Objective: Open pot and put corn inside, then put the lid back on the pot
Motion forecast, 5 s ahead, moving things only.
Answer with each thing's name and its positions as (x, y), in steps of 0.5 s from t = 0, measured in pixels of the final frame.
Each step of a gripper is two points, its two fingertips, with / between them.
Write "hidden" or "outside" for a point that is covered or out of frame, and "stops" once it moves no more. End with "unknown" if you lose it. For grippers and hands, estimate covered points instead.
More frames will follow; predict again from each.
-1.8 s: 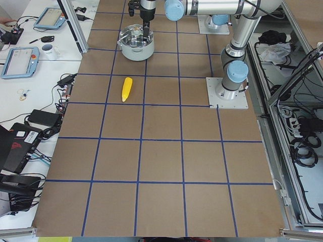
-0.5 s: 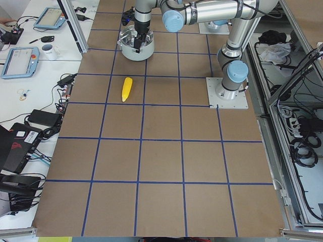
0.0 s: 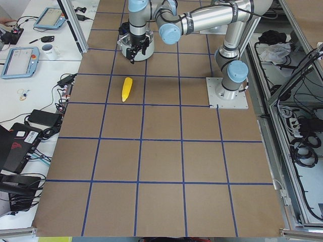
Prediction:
yellow corn cob: (127, 89) (127, 89) (127, 89) (127, 89) (127, 89) (127, 89) (127, 89) (125, 86) (123, 83) (124, 73) (128, 51)
glass pot lid: (136, 35) (136, 35) (136, 35) (136, 35) (136, 35) (136, 35) (136, 35) (141, 23) (147, 8) (150, 0) hidden
robot's left gripper: (133, 63)/(143, 55) (124, 72)/(138, 67) (118, 79)/(133, 78) (118, 85)/(133, 84) (118, 88)/(131, 88) (118, 88)/(131, 89) (118, 91)/(131, 91) (120, 92)/(132, 92) (122, 91)/(128, 91) (119, 76)/(126, 77) (124, 52)/(129, 53)
robot's right gripper: outside outside outside (138, 11)/(138, 5) (132, 29)/(134, 22) (133, 34)/(135, 28) (134, 34)/(135, 31) (134, 29)/(134, 26) (140, 6)/(140, 3) outside outside

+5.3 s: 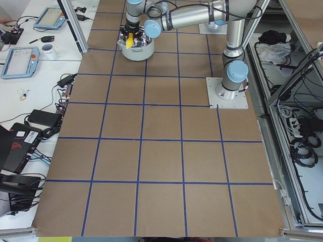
glass pot lid: hidden hidden hidden hidden hidden hidden (151, 2) (145, 12) (140, 24) (136, 34) (136, 35)
robot's left gripper: (128, 41)/(132, 42) (129, 35)/(134, 36) (131, 37)/(135, 37) (132, 40)/(136, 40) (132, 41)/(136, 40) (130, 37)/(141, 36) (130, 35)/(142, 32) (128, 42)/(139, 36) (134, 50)/(140, 41) (142, 50)/(142, 39) (145, 49)/(142, 38)
robot's right gripper: outside outside outside outside outside outside outside (139, 7)/(139, 4) (136, 24)/(136, 20) (134, 31)/(135, 27) (134, 32)/(135, 29)

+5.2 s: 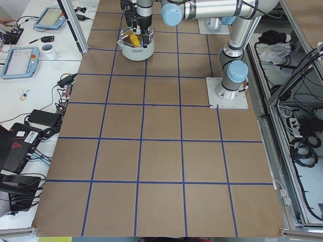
robot's right gripper: (135, 33)/(135, 29) (135, 33)/(135, 30) (136, 34)/(136, 31) (135, 33)/(135, 30) (133, 33)/(133, 29) (133, 34)/(134, 30) (134, 34)/(134, 30) (133, 29)/(134, 23) (134, 29)/(134, 22) (144, 7)/(144, 0) outside

